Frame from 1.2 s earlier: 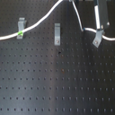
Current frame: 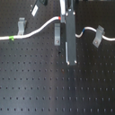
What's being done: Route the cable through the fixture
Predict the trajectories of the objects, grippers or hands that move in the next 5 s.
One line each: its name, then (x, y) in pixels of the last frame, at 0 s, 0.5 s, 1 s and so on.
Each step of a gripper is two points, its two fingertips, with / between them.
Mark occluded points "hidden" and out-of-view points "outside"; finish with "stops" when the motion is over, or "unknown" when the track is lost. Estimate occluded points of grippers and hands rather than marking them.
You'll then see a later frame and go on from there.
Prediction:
white cable with colored tape: (57, 18) (57, 18) (57, 20) (57, 22) (57, 22) (57, 23) (57, 24) (57, 24) (57, 26) (57, 29) (57, 32)
robot gripper: (63, 22)/(63, 18) (56, 20)/(56, 17) (51, 20)/(51, 17) (51, 22)/(52, 19) (52, 23)/(52, 19) (52, 24)/(53, 20) (52, 25)/(53, 22) (51, 26)/(52, 23) (51, 28)/(52, 25) (50, 31)/(51, 27) (50, 34)/(51, 30)

